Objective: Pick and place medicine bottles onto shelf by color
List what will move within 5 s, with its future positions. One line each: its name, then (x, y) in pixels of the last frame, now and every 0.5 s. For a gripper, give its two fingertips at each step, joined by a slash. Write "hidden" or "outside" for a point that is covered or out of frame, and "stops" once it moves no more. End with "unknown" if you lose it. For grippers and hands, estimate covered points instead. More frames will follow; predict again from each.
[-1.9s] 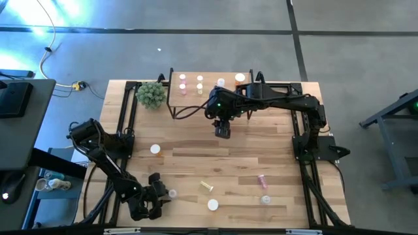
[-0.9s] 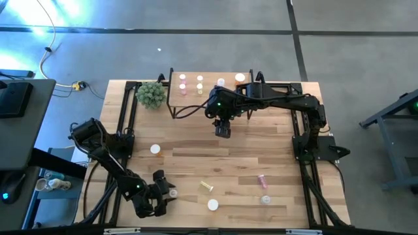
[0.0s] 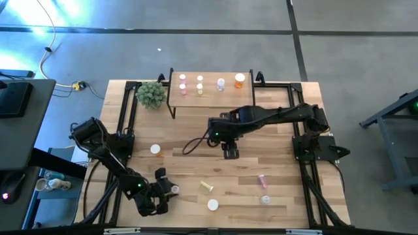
pale purple bottle with white cap: (175, 190) (182, 186) (187, 186) (189, 184) (193, 179) (200, 176) (201, 176) stops
robot's left gripper: (178, 187)/(178, 194) (184, 181)/(184, 188) (190, 184)/(190, 191) (189, 181)/(189, 188) (194, 174)/(194, 181) (201, 171)/(202, 179) (203, 172)/(203, 180) (203, 172)/(204, 179) (207, 173)/(208, 180) stops
robot's right gripper: (223, 145)/(222, 136) (226, 154)/(225, 146) (221, 164)/(220, 155) (212, 165)/(212, 157) (208, 170)/(205, 161) (208, 174)/(206, 165) (207, 175)/(205, 165) (203, 181)/(200, 168) (205, 182)/(201, 169) (204, 181)/(202, 171) (204, 180)/(202, 173)

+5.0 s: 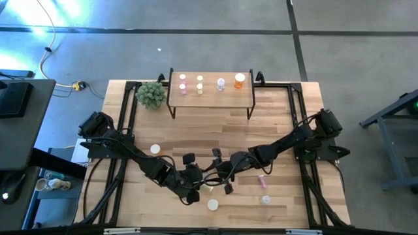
pale purple bottle with white cap: (204, 175) (204, 175) (204, 175) (209, 171) (215, 166) (229, 142) (242, 99) (233, 84) (222, 87) (219, 90) (219, 91)
robot's left gripper: (207, 172)/(208, 180) (207, 172)/(208, 180) (206, 170)/(208, 180) (202, 171)/(203, 182) (197, 174)/(198, 186) (195, 176)/(195, 188) (192, 177)/(192, 189) stops
robot's right gripper: (204, 180)/(202, 173) (204, 180)/(202, 173) (205, 179)/(203, 172) (208, 172)/(207, 165) (212, 168)/(211, 161) (227, 158)/(227, 151) (236, 106)/(241, 99) (231, 80)/(234, 75) (218, 90)/(221, 86) stops

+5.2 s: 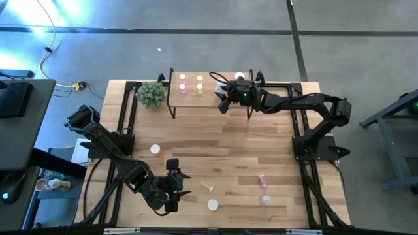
robot's right gripper: (216, 93)/(219, 89) (217, 94)/(221, 89) (217, 96)/(221, 91) (216, 98)/(221, 92) (220, 97)/(225, 91) (212, 113)/(215, 106) (209, 103)/(214, 98) (209, 107)/(213, 101) (220, 126)/(222, 119) (223, 150)/(223, 141) (223, 166)/(223, 152)

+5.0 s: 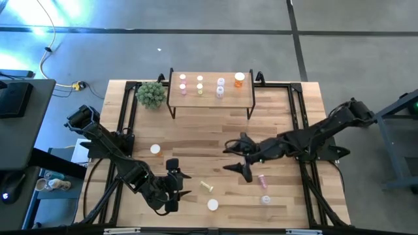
orange bottle with white cap: (213, 205) (213, 205) (213, 205) (213, 205) (213, 205) (213, 205) (213, 205) (214, 198) (216, 183) (231, 127) (245, 85)
robot's right gripper: (223, 166)/(223, 152) (218, 190)/(216, 174) (216, 208)/(211, 192) (215, 212)/(210, 197) (215, 213)/(209, 199) (214, 214)/(208, 200) (213, 212)/(209, 201) (213, 211)/(209, 202) (214, 192)/(212, 181) (226, 130)/(231, 119) (240, 81)/(248, 75)

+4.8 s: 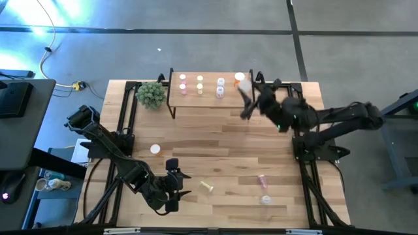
orange bottle with white cap: (244, 87) (246, 80) (244, 87) (239, 92) stops
robot's right gripper: (238, 88)/(246, 81) (241, 81)/(248, 75) (238, 90)/(245, 85) (235, 91)/(242, 85) (231, 95)/(237, 89) (235, 91)/(243, 87) (234, 91)/(241, 87) (233, 93)/(242, 89) (234, 91)/(244, 86) (240, 99)/(248, 93) (239, 136)/(243, 127)

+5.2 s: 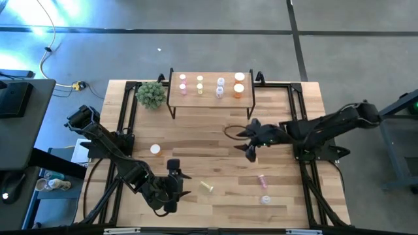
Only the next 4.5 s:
small yellow bottle with white cap: (206, 186) (206, 186) (206, 186) (206, 186) (206, 186) (207, 188) (210, 191) (207, 183) (202, 167) (202, 163)
robot's left gripper: (191, 179)/(191, 191) (192, 184)/(189, 196) (202, 184)/(199, 194) (205, 182)/(202, 192) (205, 182)/(202, 192) (205, 187)/(203, 192) (208, 189)/(206, 193) (205, 183)/(204, 187) (201, 169)/(200, 173) (201, 162)/(200, 167)
robot's right gripper: (234, 146)/(237, 135) (230, 149)/(232, 137) (231, 151)/(232, 139) (231, 151)/(233, 139) (231, 151)/(233, 139) (231, 151)/(233, 139) (232, 151)/(234, 140) (225, 153)/(226, 141) (213, 155)/(214, 143) (204, 160)/(203, 147)

